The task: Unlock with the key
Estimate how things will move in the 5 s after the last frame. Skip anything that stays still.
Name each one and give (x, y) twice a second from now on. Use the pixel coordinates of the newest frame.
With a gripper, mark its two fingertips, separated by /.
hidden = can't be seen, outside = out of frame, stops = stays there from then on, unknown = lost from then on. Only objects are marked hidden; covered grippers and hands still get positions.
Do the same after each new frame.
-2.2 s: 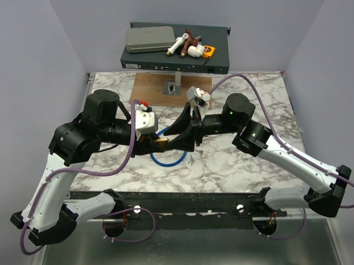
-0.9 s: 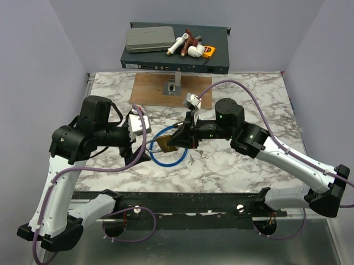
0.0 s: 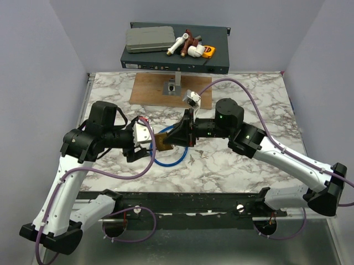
brass padlock: (160, 142) (160, 141) (163, 137) (180, 130) (209, 119) (223, 118) (227, 123) (230, 127) (230, 128) stops
robot's left gripper: (148, 135)/(151, 154) (147, 139)/(147, 142) (145, 136)/(146, 138) (149, 130)/(152, 146) (146, 124)/(154, 146) (142, 131)/(151, 150) (140, 132)/(150, 151) (138, 134)/(148, 153) (131, 137)/(142, 157) (112, 141)/(128, 157) (110, 150)/(126, 165)
robot's right gripper: (164, 139)/(164, 138) (164, 137)/(165, 136) (163, 134)/(164, 134) (183, 121)/(184, 121) (210, 116)/(211, 117) (234, 114)/(236, 114) (234, 127)/(235, 128) (232, 131)/(236, 134) (234, 122)/(247, 134) (208, 112)/(223, 120) (202, 123)/(217, 129)

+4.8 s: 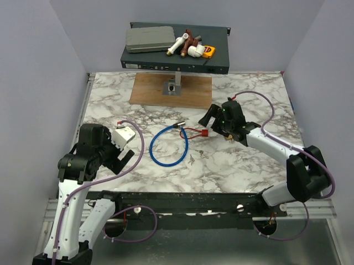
small keys on a ring: (191, 160) (191, 160) (191, 160) (191, 160) hidden hidden hidden hidden hidden (185, 160) (177, 155)
robot's left gripper: (108, 146)/(124, 162) (115, 154)/(129, 169) (120, 155)/(133, 169) (122, 155)/(135, 169) (122, 152)/(134, 167) (120, 153)/(133, 168) (120, 154)/(133, 169) (120, 153)/(133, 168) (123, 151)/(135, 166) (143, 143)/(149, 161) (163, 144)/(164, 159)
robot's right gripper: (200, 122)/(215, 129) (202, 147)/(216, 149) (198, 150)/(210, 150) (189, 155)/(200, 154) (187, 156)/(198, 154) (187, 157)/(199, 154) (187, 158)/(194, 156) (191, 159)/(193, 158) (191, 159)/(191, 159) (187, 160)/(187, 160) (179, 154)/(179, 154)

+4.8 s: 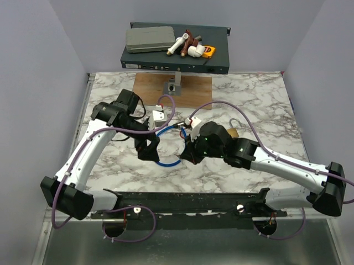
small keys on a ring: (179, 157) (175, 152) (173, 150) (172, 150) (171, 150) (170, 150) (169, 152) (168, 154) (166, 156) stops
robot's left gripper: (157, 143)/(159, 160) (168, 141)/(167, 156) (171, 144)/(170, 153) (172, 147)/(171, 152) (172, 150)/(172, 151) (167, 150)/(167, 150) (165, 156)/(165, 157) stops
robot's right gripper: (181, 156)/(181, 156) (178, 151)/(178, 151) (176, 148)/(176, 148) (175, 146)/(175, 146) (175, 146)/(176, 146) (178, 148)/(180, 144) (171, 151)/(173, 142) (169, 156)/(170, 149) (167, 155)/(168, 153) (166, 154)/(166, 154) (170, 153)/(170, 153)

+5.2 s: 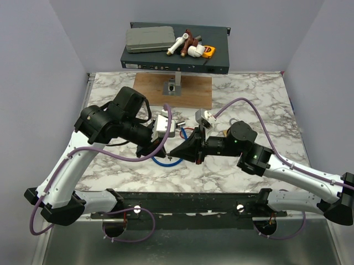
small keys on a ring: (169, 157) (171, 156) (170, 155) (170, 155) (170, 156) (164, 159) (160, 159) stops
robot's left gripper: (166, 155)/(166, 156) (163, 149)/(163, 158) (164, 145)/(164, 156) (167, 152)/(167, 154) (166, 154)/(166, 155) (165, 154)/(165, 155) (163, 155)/(163, 156) (163, 155)/(163, 155) stops
robot's right gripper: (170, 153)/(170, 153) (173, 154)/(173, 154) (173, 152)/(173, 152) (171, 152)/(171, 152) (171, 152)/(171, 152) (170, 154)/(171, 149) (170, 157)/(171, 148) (166, 158)/(166, 148) (162, 159)/(161, 150) (159, 158)/(159, 154) (159, 155)/(159, 155)

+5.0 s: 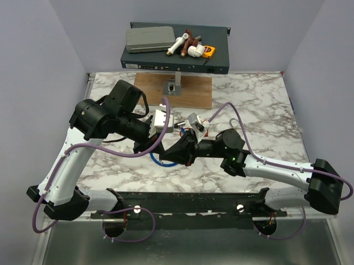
red cable padlock: (195, 133) (195, 133) (195, 133) (195, 133) (195, 133) (195, 133) (195, 133) (195, 136) (197, 140) (205, 141) (204, 141)
small keys on a ring: (161, 161) (166, 163) (176, 162) (192, 157) (207, 152) (205, 151) (203, 150) (202, 150) (202, 150) (202, 151) (205, 150)
robot's left gripper: (164, 152)/(164, 153) (166, 146)/(166, 152) (173, 128)/(174, 148) (189, 115)/(195, 128) (196, 119)/(204, 131) (193, 129)/(204, 138) (196, 131)/(208, 139) (197, 137)/(208, 142) (201, 144)/(204, 147) (202, 146)/(202, 146) (199, 141)/(199, 142)
robot's right gripper: (159, 155)/(159, 155) (163, 158)/(163, 158) (176, 162)/(176, 161) (203, 158)/(203, 158) (206, 148)/(206, 148) (204, 148)/(204, 148) (202, 147)/(202, 147) (202, 147)/(202, 147) (201, 147)/(201, 147) (202, 147)/(202, 147) (206, 145)/(206, 145)

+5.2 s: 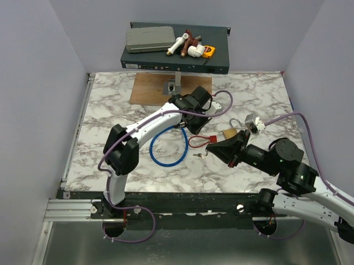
red cable padlock: (203, 141) (203, 141) (203, 141) (203, 140) (203, 141) (199, 141) (169, 131) (136, 155) (142, 166) (147, 162) (159, 156)
small keys on a ring: (207, 150) (208, 149) (208, 149) (208, 149) (209, 149) (214, 142) (215, 135) (201, 137) (193, 142) (191, 143) (189, 144)
robot's left gripper: (197, 134)/(198, 135) (196, 141)/(203, 148) (204, 141)/(210, 148) (207, 141)/(211, 145) (210, 141)/(210, 141) (209, 141)/(209, 141) (170, 129)/(170, 130) (141, 167)/(141, 168) (144, 176)/(144, 176) (152, 165)/(152, 165) (163, 158)/(163, 159)
robot's right gripper: (206, 145)/(206, 145) (208, 145)/(208, 145) (207, 145)/(207, 145) (208, 144)/(208, 144) (208, 144)/(208, 144) (214, 136)/(214, 136) (213, 130)/(213, 130) (195, 133)/(195, 133) (192, 138)/(192, 138) (190, 139)/(190, 139) (186, 140)/(186, 140)

